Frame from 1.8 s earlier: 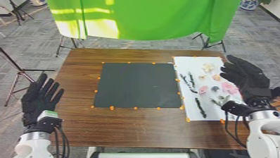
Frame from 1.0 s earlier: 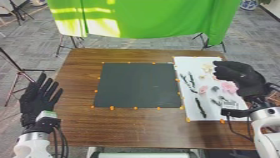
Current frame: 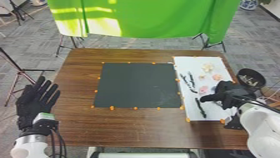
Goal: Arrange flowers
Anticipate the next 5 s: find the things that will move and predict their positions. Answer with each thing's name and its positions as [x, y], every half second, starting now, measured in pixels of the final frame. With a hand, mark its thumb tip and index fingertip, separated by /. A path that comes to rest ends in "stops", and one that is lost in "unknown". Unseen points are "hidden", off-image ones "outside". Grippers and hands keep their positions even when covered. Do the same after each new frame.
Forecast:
single dark green sprig: [200, 108] [200, 108] [200, 108] [201, 108] [200, 104] [187, 96] [160, 92] [130, 93] [120, 96] [115, 96] [113, 96]
left robot hand: [28, 86]/[42, 78] [28, 86]/[42, 78] [31, 85]/[45, 77] [32, 85]/[46, 77] [32, 86]/[47, 78] [29, 88]/[43, 80] [32, 90]/[45, 84] [40, 93]/[53, 88] [46, 93]/[58, 88] [55, 91]/[66, 86] [55, 90]/[66, 85]
right robot hand: [224, 108]/[201, 100] [216, 118]/[196, 116] [205, 115]/[199, 113] [206, 116]/[201, 113] [206, 114]/[200, 110] [191, 106]/[185, 101] [164, 102]/[159, 98] [134, 101]/[130, 98] [124, 104]/[120, 101] [119, 103]/[115, 101] [117, 103]/[112, 101]

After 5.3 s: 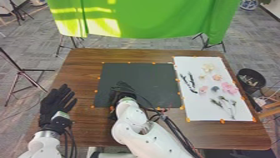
three-branched leafy sprig: [224, 105] [224, 105] [224, 105] [224, 105] [224, 105] [226, 106] [227, 104] [223, 101] hidden [215, 108] [215, 106]
left robot hand: [54, 90]/[65, 85] [46, 88]/[58, 81] [38, 86]/[51, 77] [31, 85]/[46, 75] [28, 87]/[45, 77] [27, 88]/[45, 79] [29, 88]/[47, 79] [30, 88]/[47, 80] [31, 88]/[47, 80] [30, 88]/[46, 80] [28, 88]/[45, 80]
right robot hand: [117, 103]/[111, 101] [153, 95]/[145, 91] [190, 87]/[179, 81] [226, 85]/[211, 77] [244, 105]/[227, 97] [238, 114]/[225, 109] [234, 112]/[224, 105] [229, 102]/[215, 91] [210, 93]/[194, 82] [238, 110]/[222, 102] [224, 119]/[211, 113]

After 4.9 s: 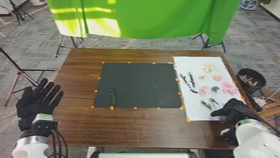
three-branched leafy sprig: [215, 108] [213, 100] [210, 93] [191, 86] [158, 87] [147, 93] [145, 91] [143, 92] [139, 94] stops
left robot hand: [28, 88]/[45, 80] [29, 89]/[45, 80] [29, 89]/[45, 81] [30, 89]/[45, 81] [34, 90]/[48, 82] [38, 90]/[52, 83] [38, 90]/[52, 83] [37, 92]/[52, 84] stops
right robot hand: [224, 121]/[212, 115] [221, 113]/[210, 108] [218, 106]/[209, 101] [200, 97]/[192, 93] [169, 95]/[162, 92] [157, 100]/[151, 97] [153, 99]/[147, 97] [150, 105]/[145, 102] [143, 107]/[138, 104] [144, 106]/[137, 102] [154, 102]/[145, 94]

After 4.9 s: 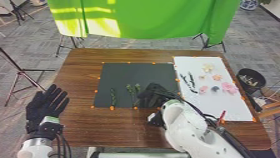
forked dark green sprig: [189, 83] [189, 83] [189, 83] [189, 83] [188, 82] [186, 81] [185, 81] [173, 78] [163, 85] [155, 97] [155, 97]
left robot hand: [39, 93]/[54, 86] [38, 92]/[53, 85] [41, 85]/[55, 78] [43, 83]/[58, 76] [43, 84]/[58, 77] [43, 86]/[58, 79] [42, 88]/[57, 81] [43, 88]/[58, 81] [47, 84]/[61, 78] [47, 85]/[61, 78] [46, 86]/[60, 80]
right robot hand: [146, 105]/[138, 97] [187, 87]/[176, 82] [194, 85]/[182, 80] [190, 88]/[183, 85] [190, 88]/[184, 86] [191, 87]/[186, 84] [191, 86]/[187, 83] [179, 82]/[175, 79] [167, 90]/[162, 86] [163, 105]/[158, 103] [166, 104]/[157, 98]

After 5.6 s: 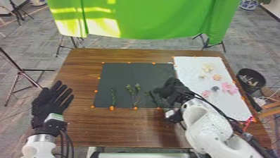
small pink flower: [206, 94] [206, 94] [206, 94] [206, 94] [206, 94] [206, 95] [206, 97] [203, 93] [171, 79] [125, 82] [111, 89]
left robot hand: [45, 89]/[59, 82] [46, 89]/[59, 82] [48, 90]/[62, 83] [48, 90]/[62, 83] [47, 89]/[61, 82] [46, 88]/[60, 81] [46, 88]/[60, 81] [46, 88]/[60, 81] [47, 89]/[60, 82] [50, 88]/[64, 82] [54, 88]/[67, 82]
right robot hand: [169, 102]/[154, 91] [170, 110]/[158, 105] [166, 113]/[153, 108] [172, 107]/[160, 101] [202, 92]/[186, 87] [210, 96]/[200, 93] [208, 101]/[204, 96] [208, 97]/[203, 92] [176, 82]/[172, 77] [131, 84]/[126, 79] [117, 91]/[112, 86]

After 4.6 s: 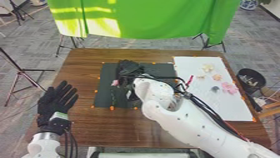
small pink flower: [116, 83] [110, 90] [104, 96] [99, 93] [99, 93] hidden hidden [101, 94] hidden hidden hidden
left robot hand: [51, 88]/[65, 82] [55, 88]/[68, 82] [58, 88]/[71, 83] [56, 90]/[69, 85] [50, 89]/[66, 84] [47, 89]/[63, 84] [49, 88]/[64, 83] [49, 88]/[64, 83] [52, 87]/[67, 82] [52, 88]/[67, 83] [49, 91]/[64, 86]
right robot hand: [122, 85]/[117, 80] [115, 92]/[110, 87] [110, 97]/[105, 92] [111, 96]/[105, 89] [104, 95]/[97, 85] [93, 99]/[88, 89] [95, 99]/[93, 90] [91, 99]/[92, 87] [95, 100]/[93, 91] [102, 96]/[96, 91] [105, 89]/[98, 86]

